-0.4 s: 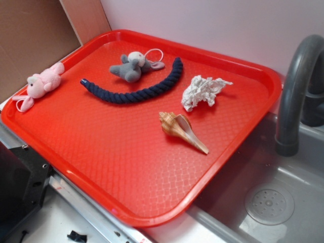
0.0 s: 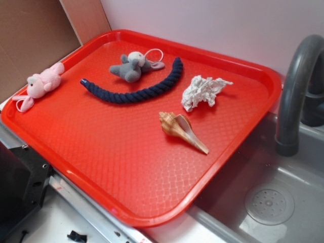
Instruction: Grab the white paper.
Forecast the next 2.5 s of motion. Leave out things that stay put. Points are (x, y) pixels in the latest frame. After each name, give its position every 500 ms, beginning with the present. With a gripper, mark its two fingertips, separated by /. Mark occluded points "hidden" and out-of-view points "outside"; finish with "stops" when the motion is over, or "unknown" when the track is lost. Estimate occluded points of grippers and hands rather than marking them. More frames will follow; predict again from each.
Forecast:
robot's right gripper: outside (30, 28)/(63, 32) (123, 61)/(162, 63) (175, 78)/(213, 82) (198, 94)/(234, 103) (202, 100)/(221, 106)

